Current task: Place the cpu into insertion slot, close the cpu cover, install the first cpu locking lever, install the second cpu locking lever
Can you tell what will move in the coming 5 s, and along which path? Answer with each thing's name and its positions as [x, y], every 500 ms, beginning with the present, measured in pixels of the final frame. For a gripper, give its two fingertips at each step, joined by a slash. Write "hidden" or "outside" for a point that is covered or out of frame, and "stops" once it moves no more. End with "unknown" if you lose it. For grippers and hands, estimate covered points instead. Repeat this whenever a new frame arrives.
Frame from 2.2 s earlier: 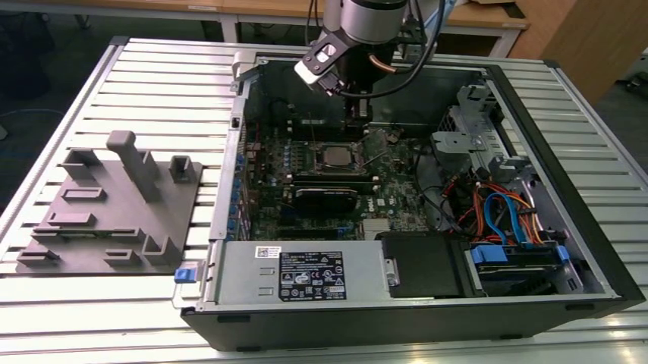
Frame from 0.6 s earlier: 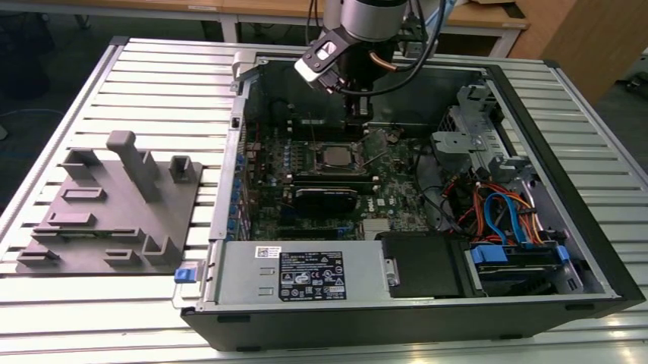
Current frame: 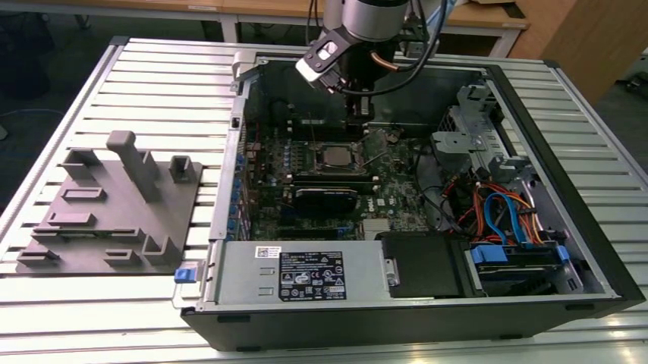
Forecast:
gripper: [349, 138]/[349, 138] [354, 138]/[354, 138] [359, 139]/[359, 138] [361, 139]/[361, 138] [366, 139]/[366, 138] [370, 139]/[370, 139] stops

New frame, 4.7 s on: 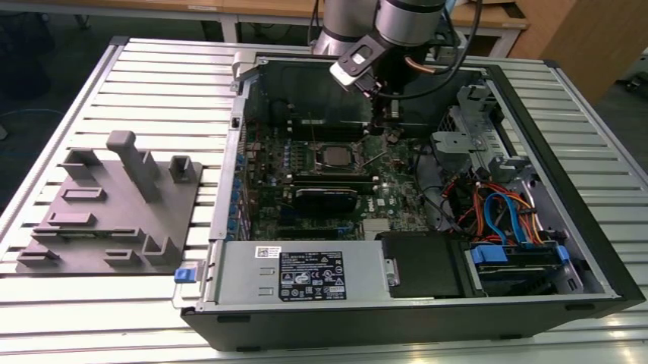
gripper: [373, 140]/[373, 140] [374, 140]/[374, 140] [374, 140]/[374, 140] [375, 140]/[375, 140] [378, 140]/[378, 140] [382, 140]/[382, 140] [387, 140]/[387, 140] [392, 142]/[392, 142] [391, 146]/[391, 146] stops

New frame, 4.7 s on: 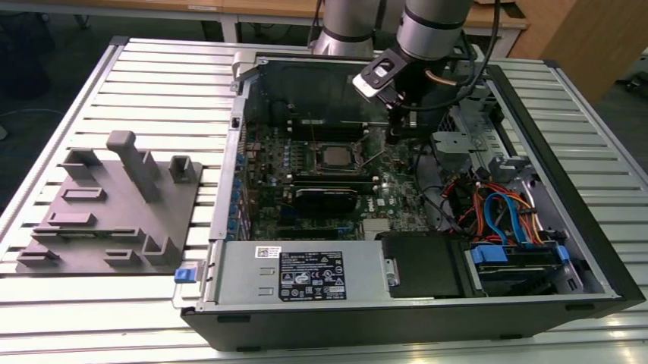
metal cpu socket cover: [371, 147] [369, 146] [368, 145] [368, 145] [367, 144] [365, 144] [364, 143] [362, 143] stops
gripper: [387, 147]/[387, 147] [386, 147]/[386, 147] [386, 147]/[386, 147] [385, 147]/[385, 147] [385, 146]/[385, 146] [381, 146]/[381, 146] [378, 146]/[378, 146] [378, 146]/[378, 146] [377, 146]/[377, 146] stops

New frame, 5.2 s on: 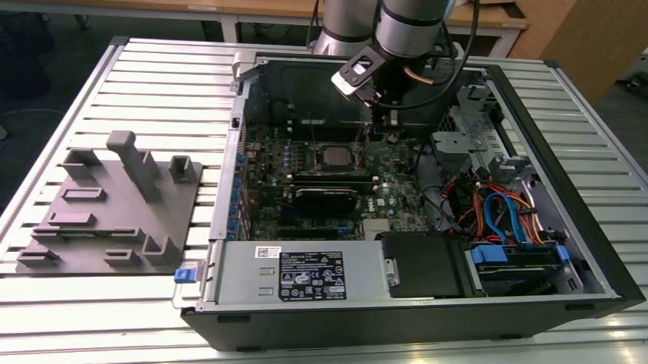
metal cpu socket cover: [357, 143] [356, 143] [356, 143] [351, 146] [339, 155] stops
gripper: [372, 146]/[372, 146] [372, 146]/[372, 146] [372, 146]/[372, 146] [371, 146]/[371, 146] [367, 147]/[367, 146] [367, 147]/[367, 146] [366, 147]/[366, 147] [362, 148]/[362, 148] [358, 150]/[358, 150] [352, 151]/[352, 151] [346, 152]/[346, 152]

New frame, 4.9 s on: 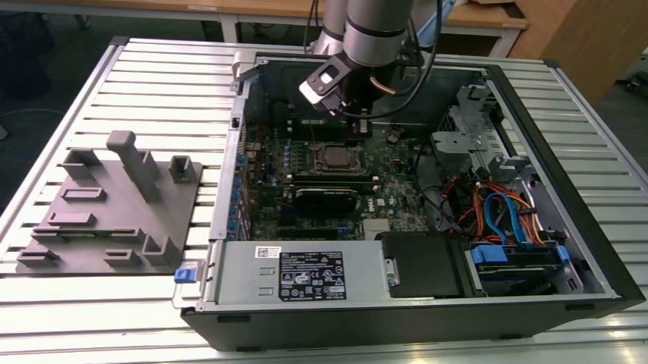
gripper: [347, 152]/[347, 152] [341, 154]/[341, 154] [336, 157]/[336, 157] [330, 159]/[330, 159] [327, 160]/[326, 160] [325, 162]/[325, 162] [325, 163]/[325, 163] [325, 161]/[325, 161] [326, 161]/[326, 161] [331, 161]/[331, 161] [334, 161]/[334, 161]

